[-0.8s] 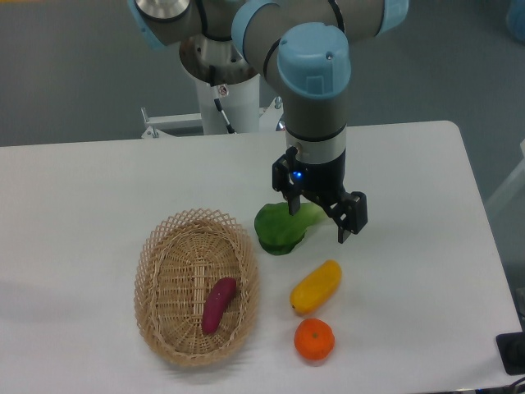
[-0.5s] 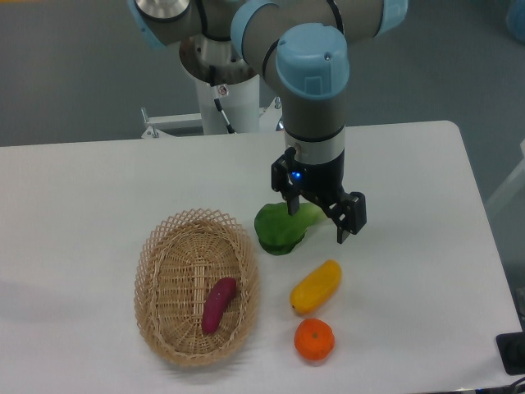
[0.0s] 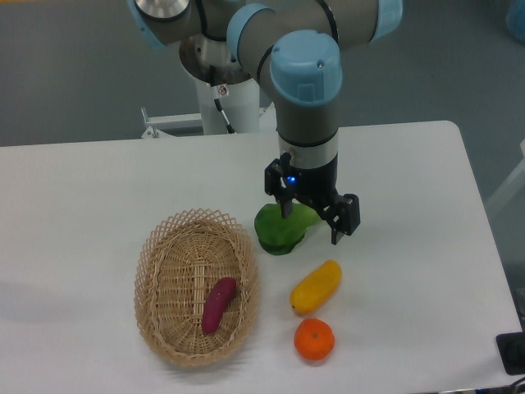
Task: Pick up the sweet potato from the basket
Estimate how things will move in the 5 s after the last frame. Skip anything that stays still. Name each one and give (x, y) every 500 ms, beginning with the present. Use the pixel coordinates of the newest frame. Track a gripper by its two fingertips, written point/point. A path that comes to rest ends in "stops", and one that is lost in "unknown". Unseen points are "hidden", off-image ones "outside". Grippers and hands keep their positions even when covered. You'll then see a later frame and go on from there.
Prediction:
purple sweet potato: (217, 305) (217, 305) (217, 305) (217, 305) (217, 305) (217, 305) (217, 305) (213, 305) (213, 305) (266, 290) (332, 258)
gripper: (335, 239)/(290, 214) (298, 256)/(251, 236) (264, 273)/(217, 259) (251, 286)/(207, 274) (238, 297)/(196, 285) (238, 300)/(196, 287) (236, 302)/(195, 289) (225, 300)/(207, 294) (221, 300)/(212, 297) (263, 291)/(252, 288) (348, 246)/(337, 242)

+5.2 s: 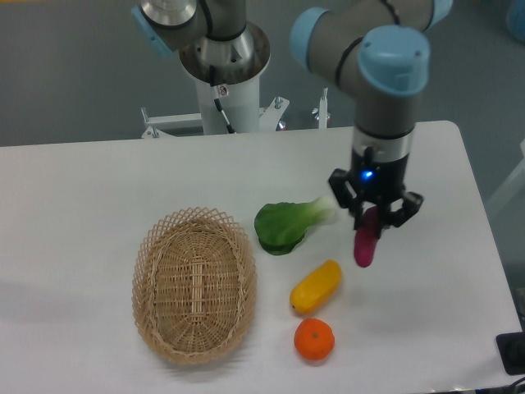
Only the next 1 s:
purple sweet potato: (367, 238) (395, 218) (401, 215)
gripper: (377, 230)/(366, 226) (404, 212)/(393, 207) (412, 210)/(400, 205)

